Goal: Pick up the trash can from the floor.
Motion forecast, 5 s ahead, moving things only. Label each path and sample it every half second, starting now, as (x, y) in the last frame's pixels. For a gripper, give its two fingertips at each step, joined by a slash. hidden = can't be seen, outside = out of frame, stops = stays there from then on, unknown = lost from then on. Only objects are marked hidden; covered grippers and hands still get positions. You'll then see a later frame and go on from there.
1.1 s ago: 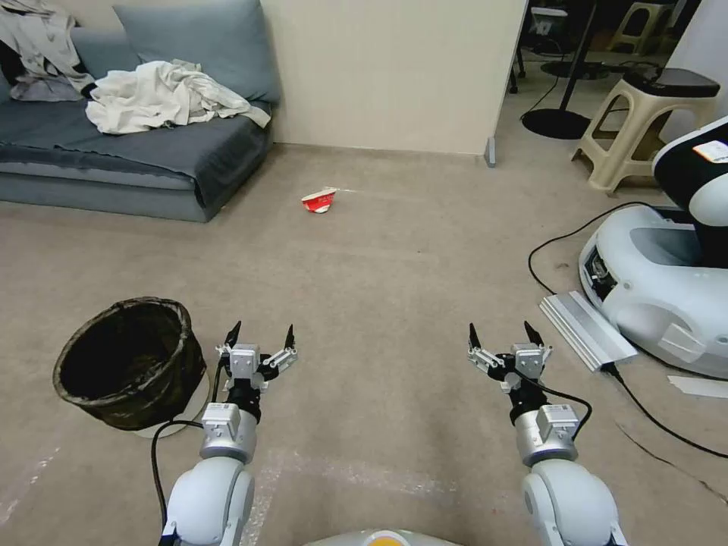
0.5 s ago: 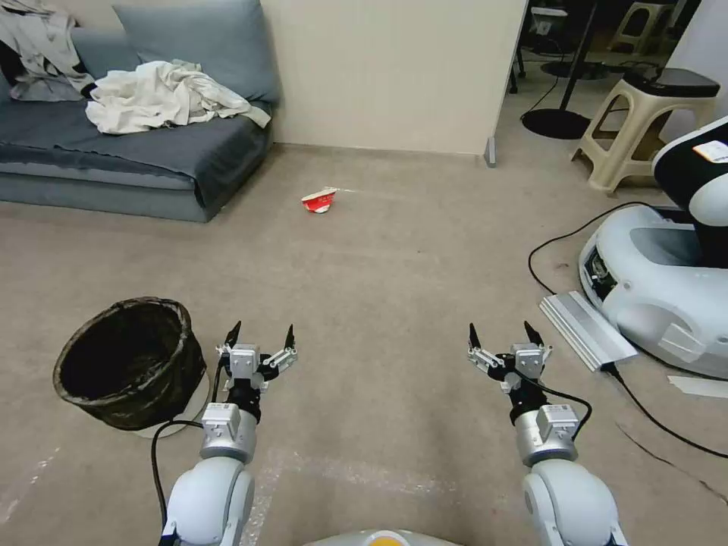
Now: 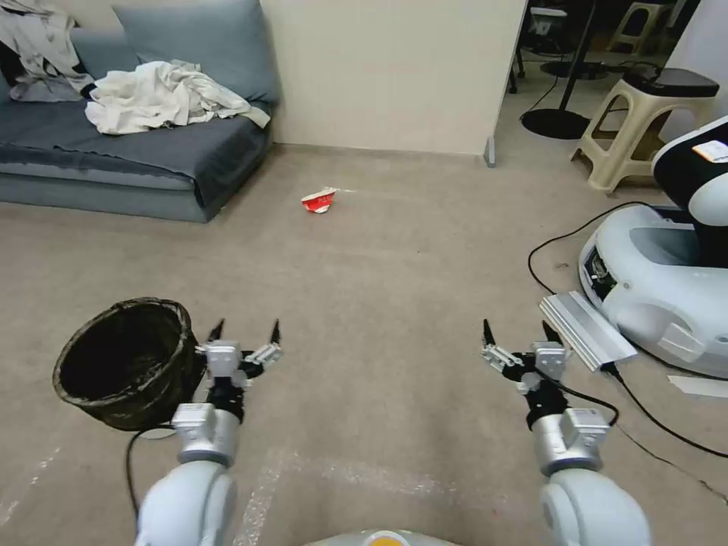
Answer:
trash can with black liner: (133, 366) (133, 366) (133, 366) (164, 349) (215, 329) (258, 314) (296, 304) (322, 300) (325, 302) (323, 311) (320, 333)
robot's left gripper: (228, 321)/(282, 321) (179, 311)/(242, 307) (181, 319)/(243, 315) (180, 322)/(242, 316) (178, 322)/(241, 316) (177, 323)/(239, 317) (176, 323)/(239, 318) (173, 322)/(236, 317) (170, 321)/(235, 317) stops
robot's right gripper: (541, 318)/(484, 317) (577, 306)/(511, 302) (576, 306)/(510, 302) (575, 306)/(509, 302) (574, 306)/(509, 302) (573, 305)/(507, 302) (573, 304)/(507, 301) (573, 302)/(507, 300) (565, 301)/(500, 301) stops

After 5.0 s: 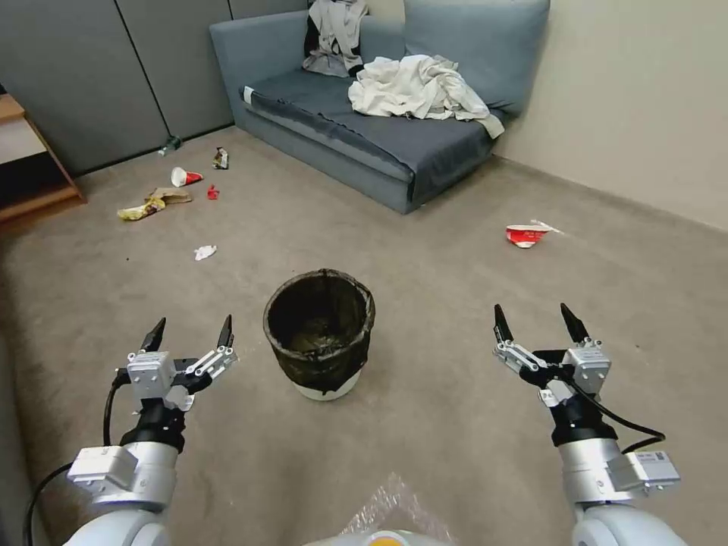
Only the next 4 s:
trash can with black liner: (320, 333) (316, 356) (316, 356) (316, 356) (316, 356) (320, 358) (316, 361) (304, 354) (299, 354)
robot's left gripper: (166, 320)/(231, 315) (170, 323)/(233, 317) (218, 346)/(266, 335) (245, 354)/(286, 340) (257, 363)/(289, 350) (270, 360)/(281, 355) (269, 352)/(270, 352) (251, 347)/(252, 346) (241, 350)/(242, 349)
robot's right gripper: (565, 301)/(499, 302) (563, 298)/(497, 301) (565, 298)/(498, 302) (583, 302)/(513, 303) (585, 303)/(516, 303) (582, 304)/(513, 304) (581, 305)/(513, 305) (580, 300)/(512, 301) (578, 297)/(511, 298)

